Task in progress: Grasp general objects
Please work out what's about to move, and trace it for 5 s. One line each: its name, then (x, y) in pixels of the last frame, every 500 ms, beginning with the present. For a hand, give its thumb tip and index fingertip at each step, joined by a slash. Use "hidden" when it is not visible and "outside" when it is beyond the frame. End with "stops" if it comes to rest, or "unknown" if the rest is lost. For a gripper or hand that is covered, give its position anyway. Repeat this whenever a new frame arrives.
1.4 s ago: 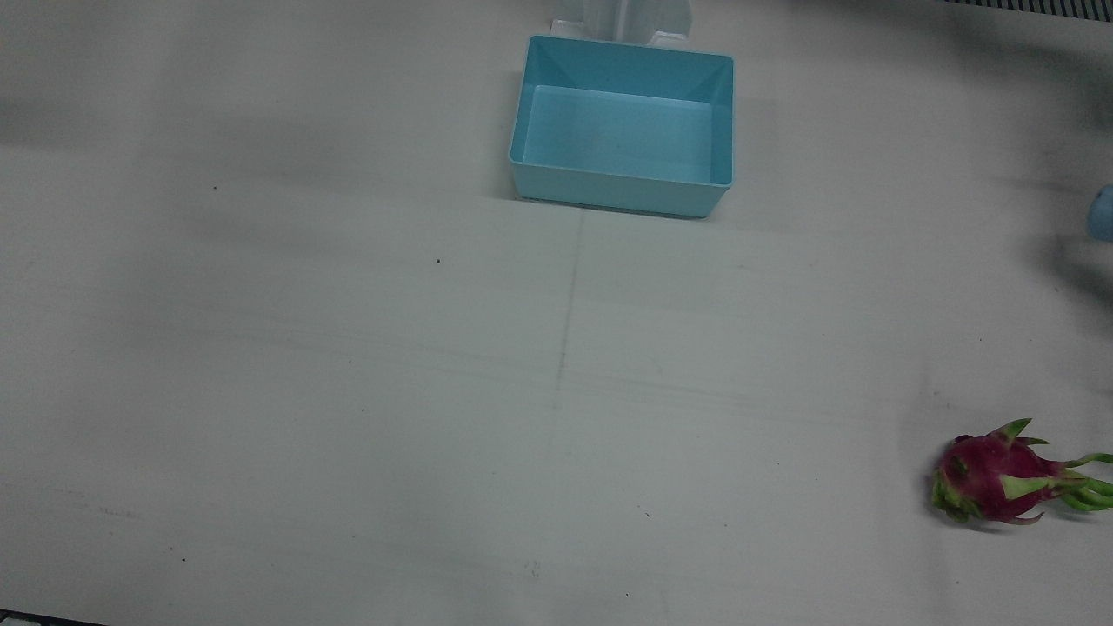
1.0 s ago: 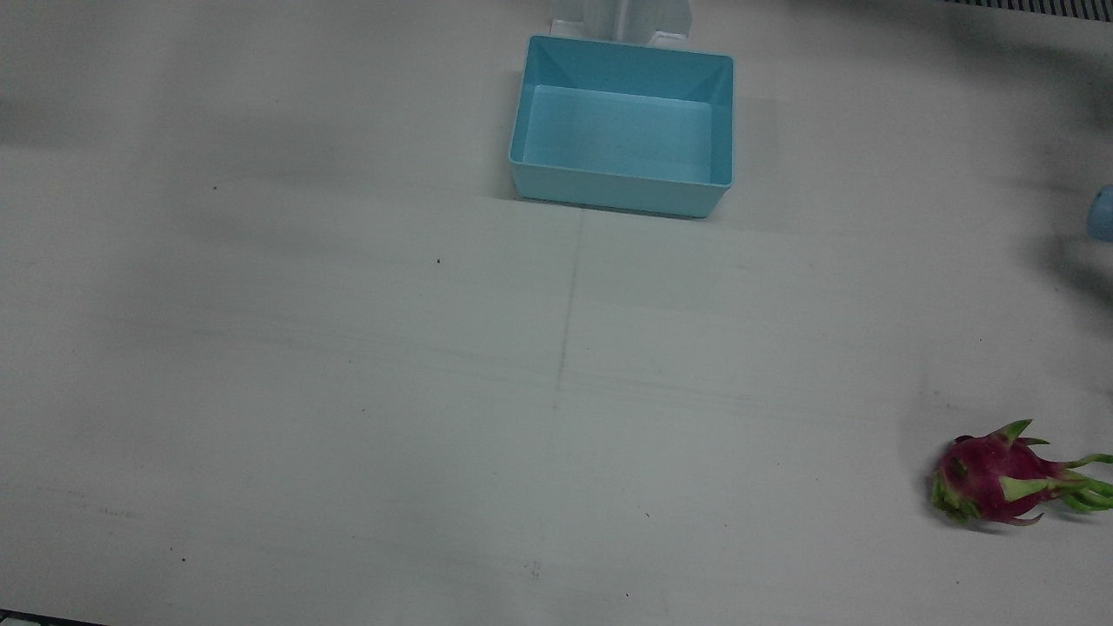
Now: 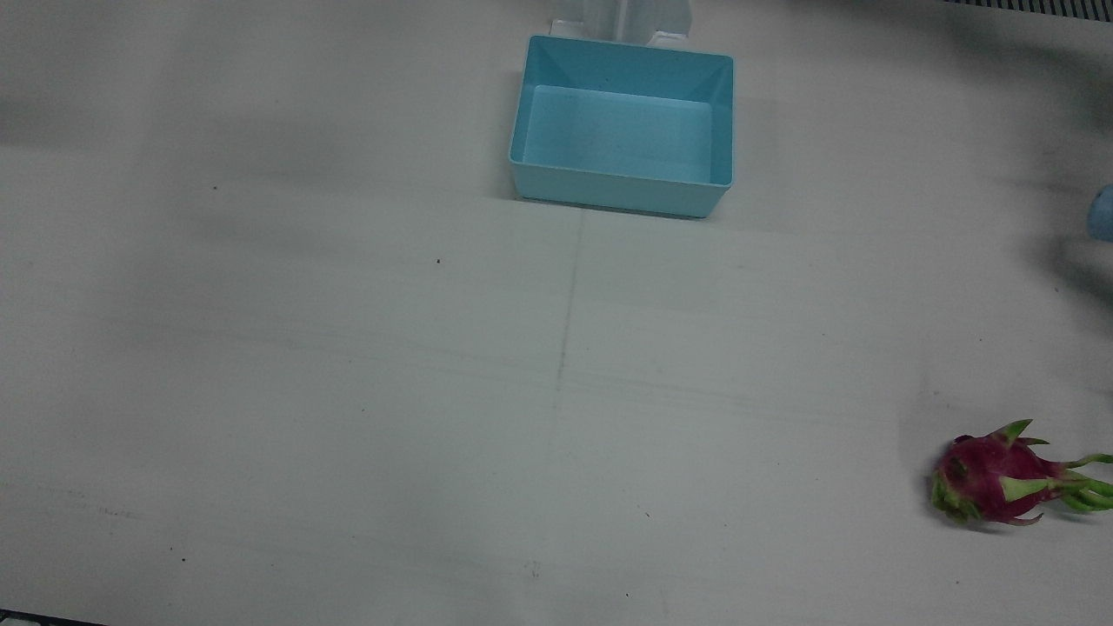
five-fingered robot hand: outside outside outside outside (1033, 336)/(1103, 539) (984, 345)/(1053, 534) (932, 355)/(1006, 532) (939, 357)/(1028, 544) (930, 374)/(1027, 561) (930, 388)/(1031, 572) (934, 399)/(1038, 580)

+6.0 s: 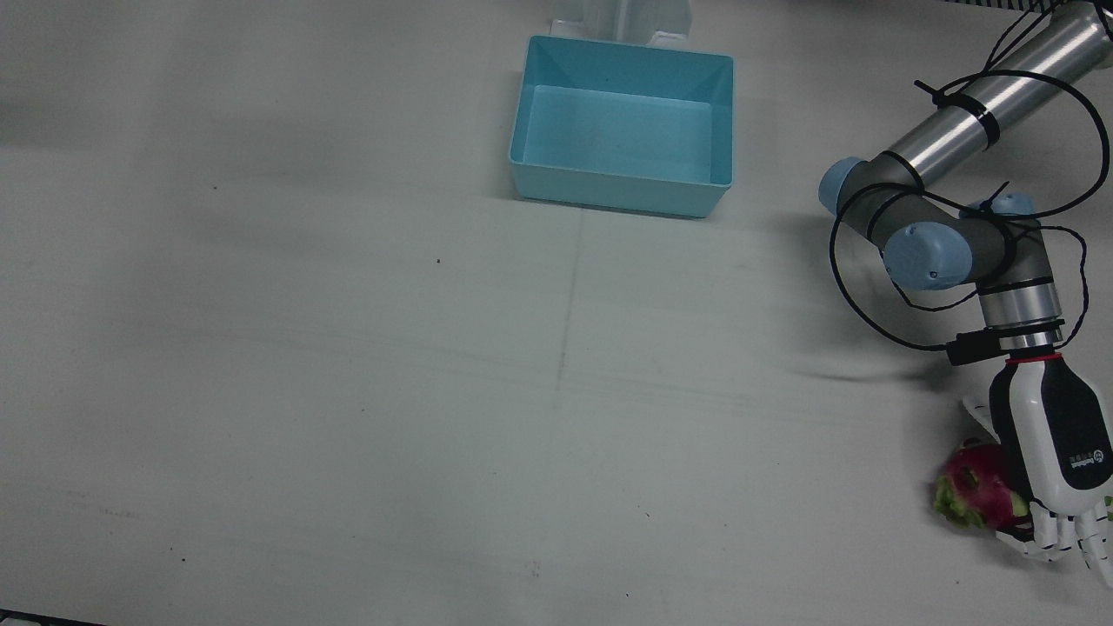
dragon fruit: (1005, 489) (1011, 478) (1010, 463) (946, 403) (914, 390) (899, 402) (871, 400) (802, 361) (720, 296) (628, 189) (617, 128)
five-fingered robot hand: (965, 400)/(998, 536) (951, 400)/(1019, 521) (932, 395)/(1032, 503) (872, 339)/(962, 449) (848, 320)/(921, 438) (843, 320)/(895, 452) (832, 309)/(855, 451) (799, 269)/(772, 405) (750, 209)/(679, 330) (683, 122)/(584, 205) (678, 74)/(572, 132)

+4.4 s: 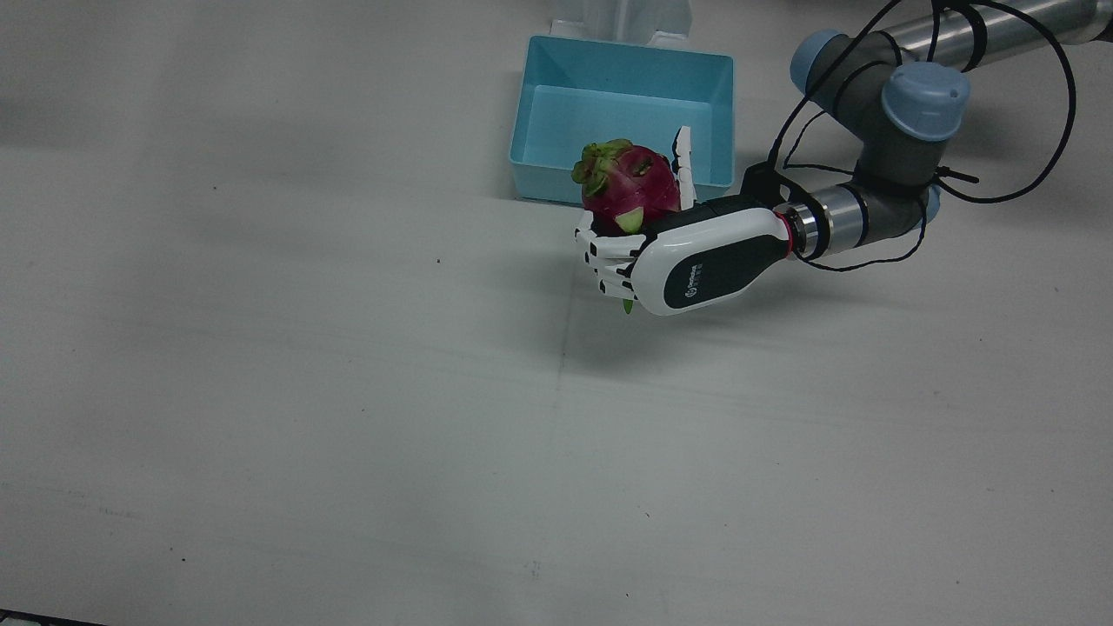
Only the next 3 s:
dragon fruit: (630, 198) (619, 137) (608, 75) (599, 59) (593, 73) (586, 87) (583, 94)
five-fingered robot hand: (683, 129)/(586, 216) (679, 81)/(574, 143) (675, 33)/(561, 70) (674, 14)/(551, 35) (675, 15)/(543, 24) (676, 15)/(535, 13) (676, 16)/(530, 7)

